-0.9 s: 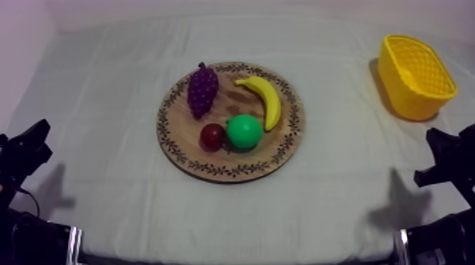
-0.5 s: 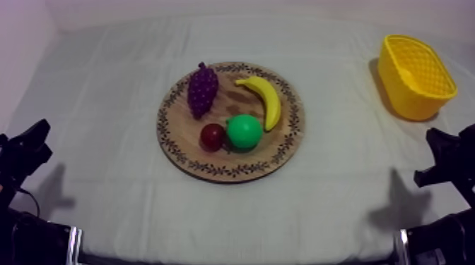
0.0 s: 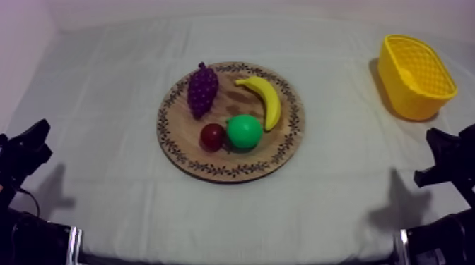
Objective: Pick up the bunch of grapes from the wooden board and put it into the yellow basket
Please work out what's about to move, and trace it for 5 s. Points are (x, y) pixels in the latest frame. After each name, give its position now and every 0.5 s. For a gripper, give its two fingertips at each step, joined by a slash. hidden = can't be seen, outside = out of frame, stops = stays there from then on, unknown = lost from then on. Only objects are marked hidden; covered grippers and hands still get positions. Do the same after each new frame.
robot's right gripper: (434, 136)/(434, 136) (433, 136)/(434, 136) (432, 118)/(433, 118) (421, 57)/(421, 57) outside outside outside (205, 16)/(206, 16) (197, 46)/(223, 37) (182, 62)/(235, 45) (181, 84)/(228, 70)

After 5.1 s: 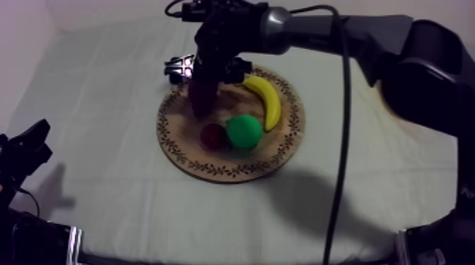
purple bunch of grapes: (203, 90) (204, 89) (221, 61) (290, 3) hidden (444, 1) (433, 30) (423, 58) (412, 87) stops
robot's right gripper: (182, 88)/(227, 74) (188, 95)/(217, 84) (204, 69)/(236, 58) (270, 4)/outside outside outside (424, 41)/(451, 44) (410, 65)/(439, 66) (419, 43)/(454, 47) (451, 34)/outside (450, 84)/outside

